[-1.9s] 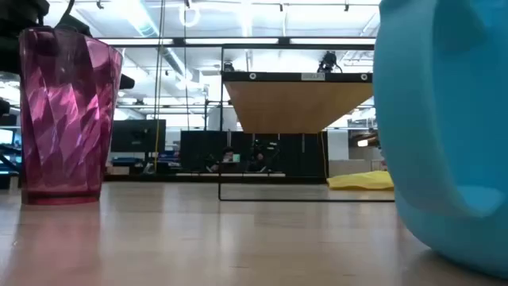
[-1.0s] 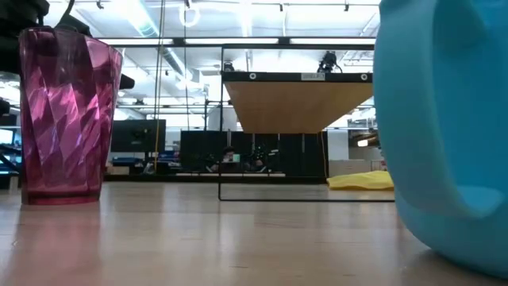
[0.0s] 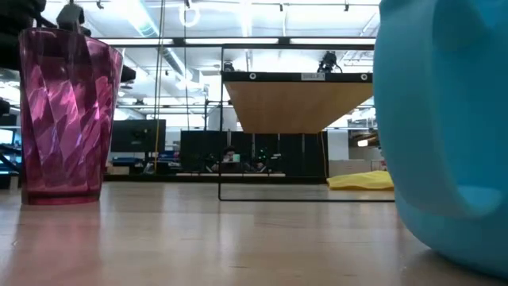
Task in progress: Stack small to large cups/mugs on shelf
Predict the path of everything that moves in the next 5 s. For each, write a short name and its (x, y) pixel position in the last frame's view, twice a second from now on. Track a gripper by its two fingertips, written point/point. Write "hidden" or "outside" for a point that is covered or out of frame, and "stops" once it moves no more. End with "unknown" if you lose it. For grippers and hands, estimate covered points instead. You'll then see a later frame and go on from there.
robot's left gripper: (136, 76)/(136, 74) (137, 52)/(137, 49) outside outside (131, 17)/(131, 17) (94, 38)/(96, 37) (54, 21)/(57, 20) (36, 31)/(48, 29) (40, 35)/(59, 33) (39, 49)/(56, 48) (34, 84)/(52, 84)
robot's right gripper: (422, 42)/(420, 44) (422, 42)/(420, 44) (424, 7)/(422, 10) outside outside outside outside outside outside stops

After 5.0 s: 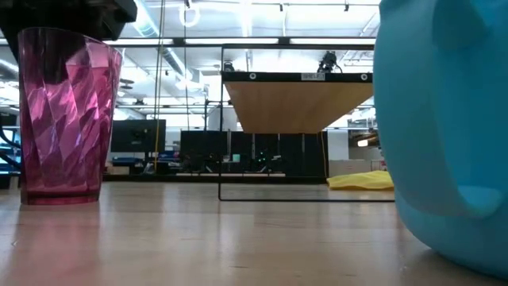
pink translucent tumbler: (67, 116) (75, 117) (82, 117) (152, 59) (204, 19) (255, 7) (277, 12) (281, 18) (283, 26) (279, 29) (283, 30)
robot's left gripper: (34, 84)/(52, 84) (53, 79)/(65, 78) (59, 76)/(60, 76) (131, 32)/(131, 32) outside outside outside (245, 1)/(246, 1) (248, 10)/(249, 10) (249, 15)/(250, 13) (260, 9)/(265, 4)
robot's right gripper: outside outside outside outside/(436, 1) (429, 6)/(427, 9) (411, 21)/(411, 23) (401, 45)/(401, 45) (360, 43)/(360, 43) (331, 41)/(331, 42) (316, 55)/(316, 55) (317, 61)/(317, 61)

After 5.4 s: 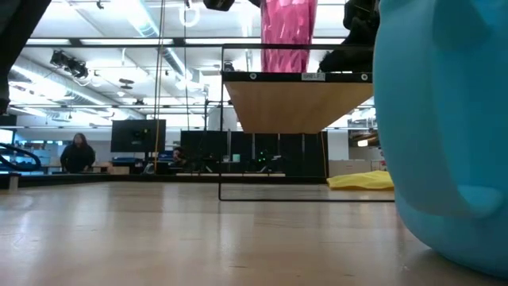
robot's left gripper: (262, 9)/outside (262, 13)/(271, 1) (242, 8)/outside (200, 38)/(207, 33) (245, 54)/(251, 48) (257, 57)/(262, 50) (258, 55)/(263, 49) (260, 53)/(265, 47) (213, 53)/(217, 47) (166, 44)/(169, 39) (153, 32)/(154, 28)
robot's right gripper: (319, 63)/(319, 63) (320, 64)/(320, 64) (321, 66)/(321, 66) (330, 58)/(330, 58) (330, 62)/(330, 62) (327, 56)/(327, 56) (327, 56)/(327, 56) (327, 56)/(327, 56) outside outside outside

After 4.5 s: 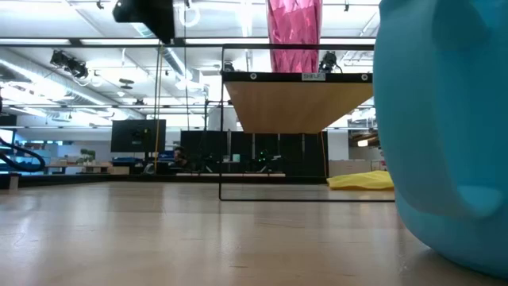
blue plastic mug: (480, 127) (480, 127) (480, 127) (480, 127) (480, 127) (480, 127) (479, 128) (486, 129) (488, 112) (476, 75) (461, 48)
robot's left gripper: (166, 44)/(169, 39) (153, 32)/(154, 28) (151, 30)/(153, 26) (119, 44)/(120, 41) (113, 50)/(114, 47) (113, 50)/(114, 47) (113, 50)/(115, 47) (114, 50)/(116, 47) (118, 49)/(119, 48) (121, 49)/(122, 48) (127, 51)/(127, 50)
robot's right gripper: outside outside outside outside (489, 9)/(489, 23) (494, 38)/(496, 51) outside outside outside (505, 81)/(506, 86) outside

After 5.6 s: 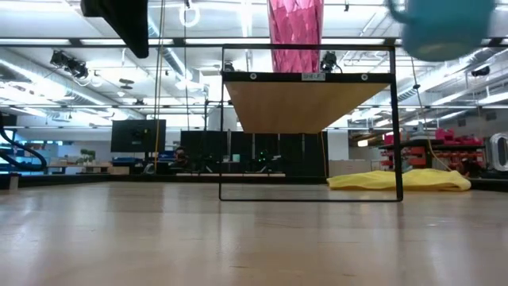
blue plastic mug: (443, 16) (389, 52) (339, 61) (314, 63) (306, 68) (299, 75) (299, 79) (299, 83) stops
robot's left gripper: (142, 59)/(142, 58) (153, 64)/(154, 64) (168, 75)/(169, 75) (175, 81)/(175, 81) (182, 88)/(183, 87) (188, 87)/(189, 86) (189, 87)/(190, 86) (189, 87)/(190, 86) (189, 87)/(190, 86) (188, 87)/(190, 87) (190, 92)/(192, 92)
robot's right gripper: (469, 4)/(470, 4) (402, 42)/(402, 43) (354, 59)/(354, 59) (324, 64)/(325, 64) (318, 69)/(319, 69) (311, 79)/(312, 79) (310, 81)/(311, 81) (308, 80)/(310, 81) (306, 79)/(310, 81) (305, 69)/(309, 71) (323, 34)/(326, 37)

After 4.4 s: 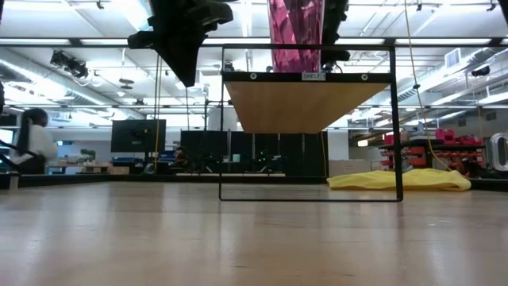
robot's left gripper: (188, 87)/(190, 86) (190, 91)/(192, 91) (197, 84)/(197, 84) (212, 85)/(212, 85) (223, 81)/(223, 80) (240, 61)/(240, 60) (255, 73)/(255, 72) (258, 71)/(258, 70) (255, 77)/(255, 76) (255, 78)/(255, 76) (248, 87)/(249, 85)
robot's right gripper: (304, 72)/(307, 74) (318, 42)/(321, 46) (351, 19)/(353, 23) (347, 40)/(350, 44) (329, 71)/(331, 74) (325, 81)/(325, 82) (322, 77)/(322, 78) (319, 73)/(319, 74) (318, 70)/(319, 71) (319, 71)/(319, 71) (323, 72)/(324, 73)

